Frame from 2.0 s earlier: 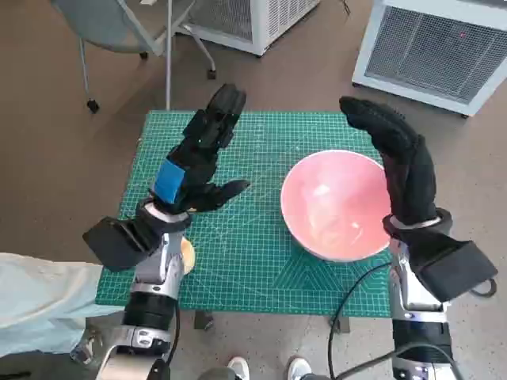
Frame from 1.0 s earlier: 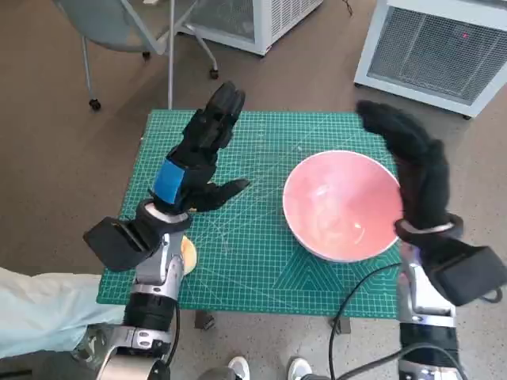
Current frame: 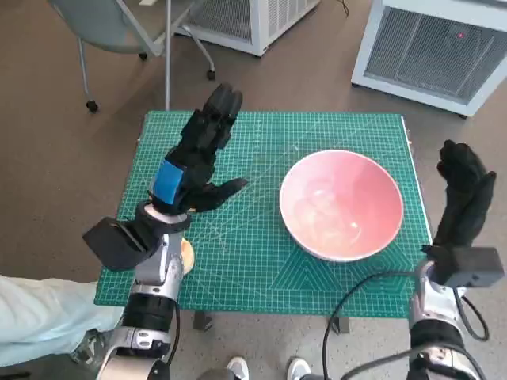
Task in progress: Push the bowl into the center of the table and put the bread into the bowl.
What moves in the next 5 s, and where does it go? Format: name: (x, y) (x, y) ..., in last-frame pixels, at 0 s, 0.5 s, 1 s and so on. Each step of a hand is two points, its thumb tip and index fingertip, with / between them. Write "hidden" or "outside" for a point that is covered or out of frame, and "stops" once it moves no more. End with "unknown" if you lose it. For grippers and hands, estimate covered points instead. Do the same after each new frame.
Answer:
pink bowl: (342, 206) (342, 206) (339, 205) (322, 200) (306, 196) (292, 197) (281, 197) stops
left robot hand: (246, 182)/(227, 85) (244, 182)/(225, 86) (240, 182)/(220, 86) (234, 183)/(212, 87) (227, 184)/(202, 90) (222, 185)/(195, 93) (219, 185)/(190, 94) (217, 185)/(187, 93) (218, 183)/(188, 92) (222, 181)/(196, 87) (227, 180)/(206, 80)
right robot hand: (493, 173)/(449, 142) (469, 180)/(429, 160) (445, 172)/(412, 158) (426, 163)/(393, 151) (407, 155)/(373, 144) (391, 149)/(357, 140) (381, 141)/(347, 134) (387, 128)/(353, 121) (400, 111)/(354, 93) (411, 120)/(352, 91) (421, 135)/(348, 97)

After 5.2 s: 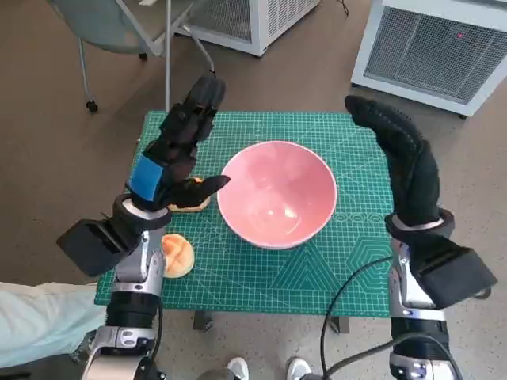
oblong striped bread: (182, 193) (182, 193) (182, 193) (182, 193) (182, 193) (182, 193) (183, 192) (183, 189) (184, 164) (187, 131) (223, 155)
left robot hand: (229, 179)/(211, 77) (208, 178)/(201, 81) (173, 176)/(182, 96) (161, 191)/(181, 129) (168, 198)/(188, 144) (175, 206)/(196, 158) (181, 208)/(200, 167) (184, 205)/(202, 169) (183, 182)/(204, 144) (183, 153)/(209, 108) (213, 173)/(248, 132)

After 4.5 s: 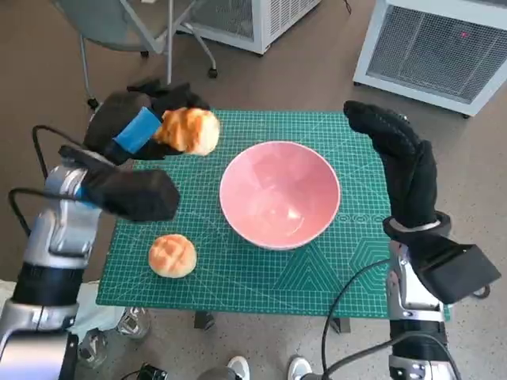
oblong striped bread: (185, 130) (221, 154) (257, 178) (285, 194) (283, 202) (283, 204) stops
left robot hand: (181, 151)/(207, 107) (211, 172)/(245, 130) (242, 193)/(284, 153) (256, 203)/(302, 158) (225, 204)/(268, 145) (179, 222)/(221, 160) (154, 246)/(199, 187) (155, 265)/(201, 212) (161, 281)/(207, 237) (161, 278)/(201, 243) (161, 275)/(195, 249)
right robot hand: (427, 142)/(346, 104) (428, 144)/(347, 106) (429, 146)/(349, 108) (431, 149)/(351, 109) (430, 152)/(352, 111) (428, 151)/(350, 111) (427, 149)/(347, 112) (425, 149)/(344, 113) (423, 150)/(342, 114) (426, 149)/(345, 113) (429, 148)/(348, 112)

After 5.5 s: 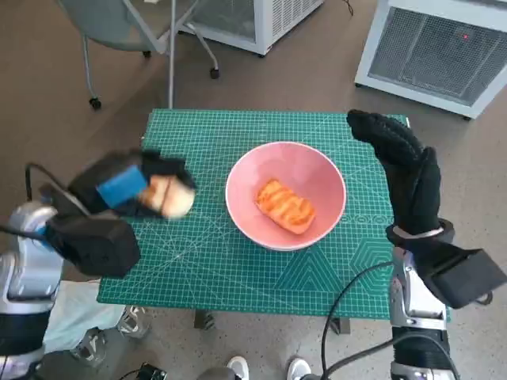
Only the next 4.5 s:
round bread bun: (166, 194) (216, 169) (280, 168) (281, 179) (280, 201) (275, 219) (267, 219) stops
left robot hand: (162, 215)/(193, 184) (215, 192)/(246, 157) (273, 188)/(309, 160) (273, 200)/(316, 165) (275, 203)/(322, 155) (275, 193)/(315, 121) (271, 171)/(284, 72) (265, 161)/(258, 52) (258, 165)/(247, 62) (253, 167)/(240, 67)
right robot hand: (431, 149)/(350, 113) (425, 148)/(346, 115) (427, 149)/(347, 115) (432, 150)/(352, 113) (437, 152)/(357, 112) (444, 151)/(362, 110) (449, 147)/(365, 104) (454, 141)/(366, 95) (454, 133)/(364, 87) (450, 129)/(360, 84)

